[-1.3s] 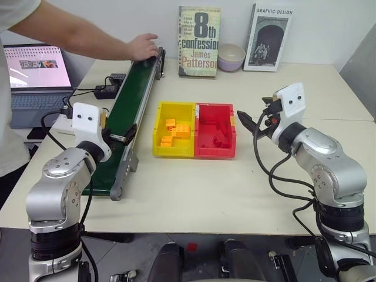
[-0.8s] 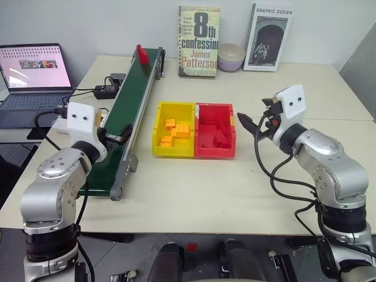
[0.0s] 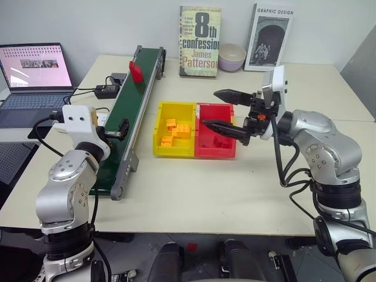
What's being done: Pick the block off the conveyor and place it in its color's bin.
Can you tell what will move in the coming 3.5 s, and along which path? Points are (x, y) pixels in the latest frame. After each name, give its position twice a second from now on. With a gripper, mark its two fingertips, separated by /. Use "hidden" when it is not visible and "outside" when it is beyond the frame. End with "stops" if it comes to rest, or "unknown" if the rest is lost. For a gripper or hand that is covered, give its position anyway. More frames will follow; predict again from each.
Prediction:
red toy block: (136, 72) (129, 85) (121, 102) (114, 119) (105, 137) (112, 125) (183, 107) (208, 132)
left gripper: (126, 119)/(94, 116) (131, 121)/(99, 116) (132, 121)/(100, 117) (132, 122)/(100, 117) (121, 132)/(101, 129) (128, 123)/(113, 120) (200, 111)/(191, 103) (230, 126)/(222, 109)
right gripper: (203, 122)/(213, 93) (201, 125)/(212, 96) (200, 129)/(210, 100) (199, 135)/(207, 104) (199, 134)/(207, 104) (202, 128)/(213, 100) (225, 126)/(245, 102) (240, 135)/(265, 115)

